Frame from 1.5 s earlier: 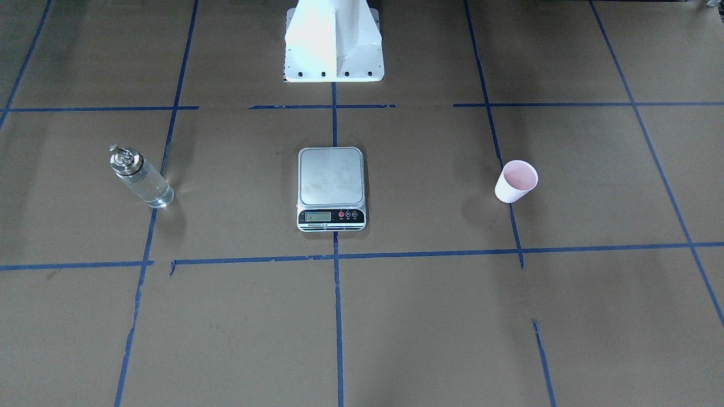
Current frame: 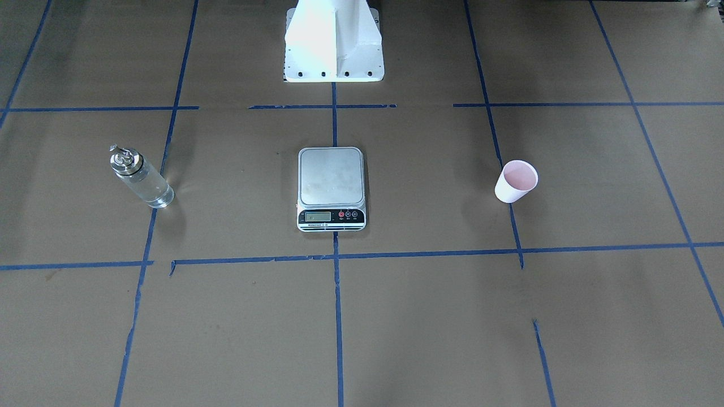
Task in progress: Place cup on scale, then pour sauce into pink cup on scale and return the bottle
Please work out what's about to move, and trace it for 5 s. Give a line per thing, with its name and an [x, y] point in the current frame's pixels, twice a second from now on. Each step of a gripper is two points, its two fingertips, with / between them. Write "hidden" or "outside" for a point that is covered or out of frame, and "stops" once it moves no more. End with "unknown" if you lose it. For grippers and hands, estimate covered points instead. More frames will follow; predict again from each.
pink cup: [516, 182] [516, 182] [516, 182] [516, 182] [516, 182] [516, 182] [516, 182] [495, 182] [470, 181] [429, 178] [379, 173]
robot's left gripper: outside outside [673, 144]/[634, 136] [583, 161]/[546, 159] [563, 178]/[526, 177] [558, 179]/[522, 178] [547, 178]/[519, 178] [529, 178]/[528, 178] [504, 178]/[503, 178] [427, 160]/[426, 160] [359, 156]/[358, 156]

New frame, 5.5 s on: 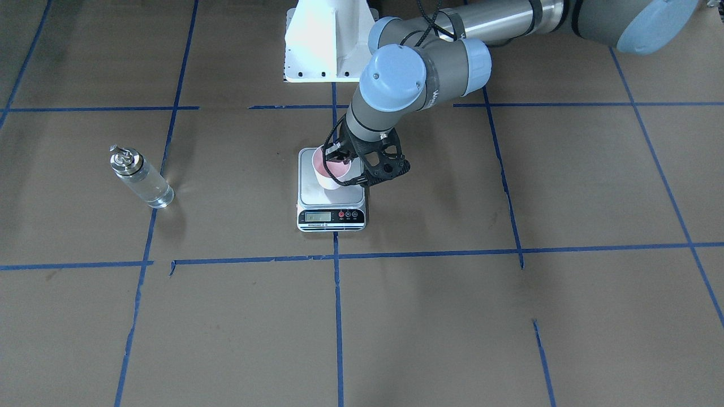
robot's left gripper: [346, 159]/[345, 160] [344, 158]/[343, 159] [344, 157]/[343, 157] [342, 156]/[341, 157] [344, 155]/[338, 157] [352, 143]/[325, 148] [375, 128]/[347, 130] [379, 130]/[350, 133] [379, 130]/[350, 132] [391, 137]/[359, 140] [436, 156]/[404, 158]
robot's right gripper: outside outside outside outside outside outside outside [3, 132]/outside [99, 114]/[59, 131] [159, 121]/[119, 132] [185, 141]/[145, 148]

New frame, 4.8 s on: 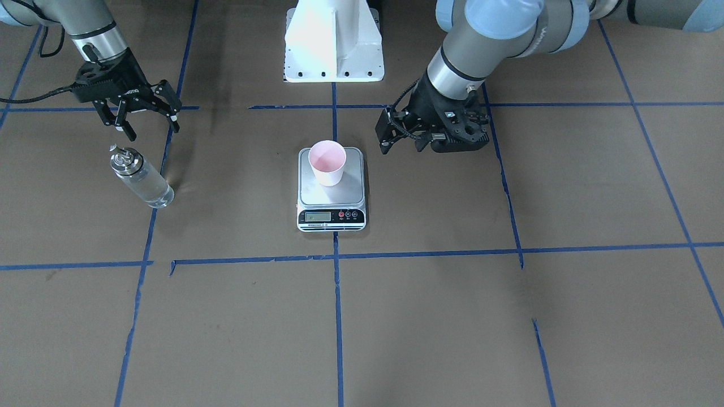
robot's left gripper: [416, 148]/[383, 150] [466, 166]/[428, 167] [524, 184]/[481, 182] [545, 190]/[500, 189] [552, 192]/[506, 191] [552, 191]/[507, 190] [552, 189]/[507, 189] [552, 188]/[507, 188] stops
robot's right gripper: [176, 131]/[136, 139] [184, 151]/[143, 156] [176, 160]/[133, 162] [169, 165]/[125, 165] [167, 171]/[124, 172] [168, 176]/[126, 177] [170, 180]/[128, 181] [173, 183]/[132, 183] [171, 186]/[129, 186] [170, 189]/[127, 189] [167, 193]/[125, 192]

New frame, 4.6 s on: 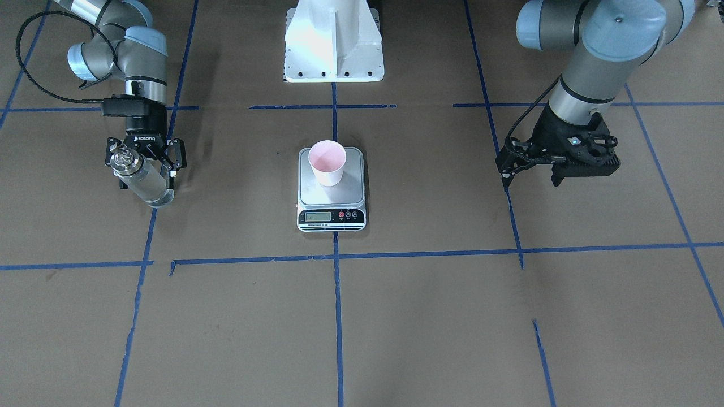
clear glass bottle with metal spout: [143, 177] [149, 175] [155, 173] [165, 170] [193, 166] [222, 163] [238, 165] [243, 166] stops
robot's right gripper: [169, 190]/[126, 189] [168, 194]/[127, 193] [169, 198]/[139, 198] [185, 193]/[152, 194] [223, 191]/[190, 192] [240, 185]/[208, 187] [252, 188]/[222, 187] [249, 190]/[225, 186] [242, 187]/[226, 181] [241, 185]/[230, 177] [236, 186]/[232, 177]

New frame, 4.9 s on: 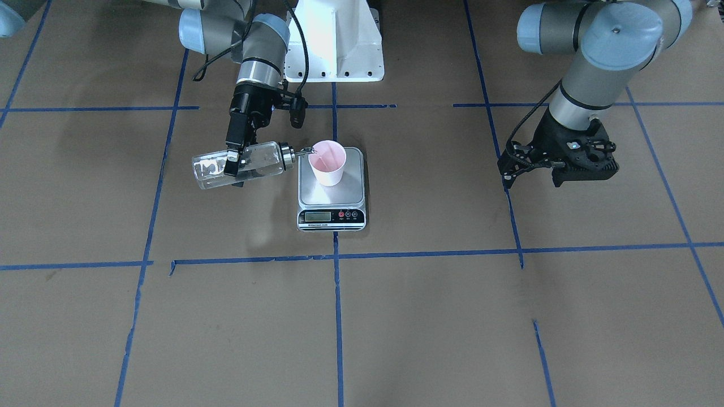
clear glass bottle with metal spout: [244, 164] [244, 162] [244, 161] [245, 160] [249, 161] [252, 162] [223, 164] [179, 165] [158, 168] [154, 172] [154, 175]
robot's left gripper: [553, 184]/[508, 185] [552, 184]/[507, 185] [553, 184]/[508, 185] [552, 184]/[508, 185] [552, 184]/[507, 185] [551, 184]/[506, 185] [550, 184]/[505, 185] [550, 183]/[505, 184] [559, 181]/[513, 180] [648, 173]/[598, 166] [676, 170]/[625, 163]
robot's right gripper: [237, 186]/[231, 177] [233, 185]/[233, 175] [232, 183]/[235, 172] [234, 181]/[235, 169] [242, 185]/[231, 173] [263, 186]/[238, 181] [254, 183]/[223, 182] [203, 186]/[172, 185] [175, 191]/[145, 190] [172, 196]/[142, 194] [173, 198]/[143, 196]

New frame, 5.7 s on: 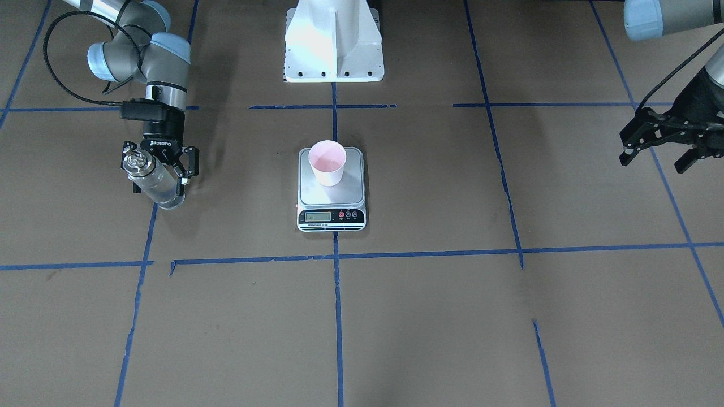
robot's left gripper: [676, 170]/[624, 162] [676, 170]/[624, 163] [676, 170]/[624, 163] [676, 170]/[624, 162] [678, 172]/[626, 164] [712, 183]/[658, 172] outside/[723, 172] outside outside outside outside
robot's right gripper: [177, 197]/[140, 194] [179, 188]/[138, 186] [182, 171]/[141, 172] [153, 155]/[112, 158] [110, 148]/[69, 152] [85, 167]/[42, 170] [45, 193]/[0, 196] outside outside outside outside

